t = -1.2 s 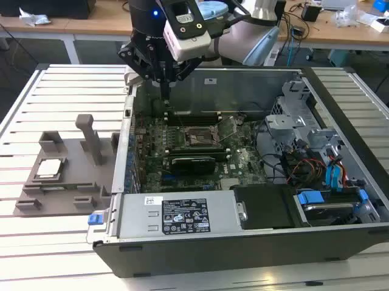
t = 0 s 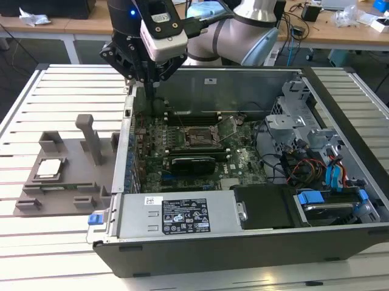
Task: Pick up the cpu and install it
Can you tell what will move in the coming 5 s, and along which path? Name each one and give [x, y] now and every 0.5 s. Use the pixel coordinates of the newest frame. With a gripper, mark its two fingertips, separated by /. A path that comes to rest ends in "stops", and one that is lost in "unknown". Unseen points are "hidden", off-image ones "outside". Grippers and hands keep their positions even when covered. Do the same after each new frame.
gripper: [153, 99]/[153, 99] [146, 99]/[146, 99] [135, 99]/[135, 99] [130, 100]/[129, 100] [127, 100]/[126, 100] [124, 100]/[124, 100] [123, 100]/[122, 100] [122, 100]/[121, 100] [119, 100]/[119, 100] stops

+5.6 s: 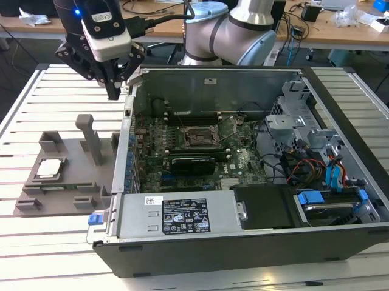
gripper: [117, 100]/[117, 100] [117, 100]/[117, 100] [117, 100]/[117, 100] [115, 100]/[115, 100] [110, 100]/[110, 100] [106, 100]/[106, 100] [103, 100]/[102, 100] [98, 100]/[98, 100] [94, 100]/[93, 100] [90, 100]/[89, 100] [85, 100]/[85, 100]

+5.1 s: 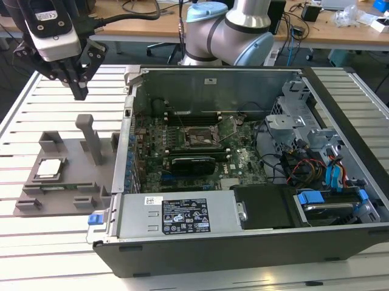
gripper: [85, 100]/[84, 100] [83, 100]/[83, 100] [82, 100]/[81, 100] [81, 100]/[80, 100] [80, 100]/[79, 100] [79, 100]/[79, 100] [79, 100]/[79, 100] [75, 100]/[75, 100] [70, 100]/[70, 100] [66, 100]/[66, 100] [63, 101]/[62, 100]

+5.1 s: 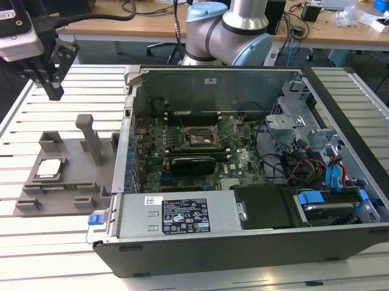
gripper: [62, 100]/[62, 100] [59, 101]/[59, 101] [56, 101]/[56, 101] [52, 101]/[52, 101] [49, 101]/[48, 101] [45, 101]/[45, 101] [42, 101]/[42, 101] [38, 101]/[38, 101] [35, 101]/[35, 101] [31, 101]/[30, 101] [27, 101]/[26, 101]

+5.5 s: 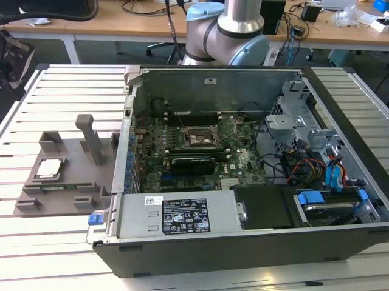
gripper: [23, 101]/[22, 101] [18, 101]/[18, 101] [12, 101]/[12, 101] [11, 101]/[11, 101] [11, 101]/[11, 101] [11, 101]/[10, 101] [15, 101]/[5, 101] [24, 100]/outside [22, 104]/outside stops

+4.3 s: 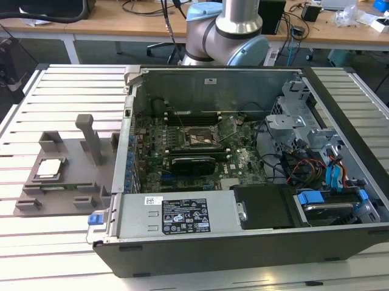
gripper: [22, 104]/outside [23, 105]/outside [24, 107]/outside [25, 108]/outside [25, 110]/outside [26, 110]/outside [27, 111]/outside [27, 112]/outside [28, 113]/outside stops

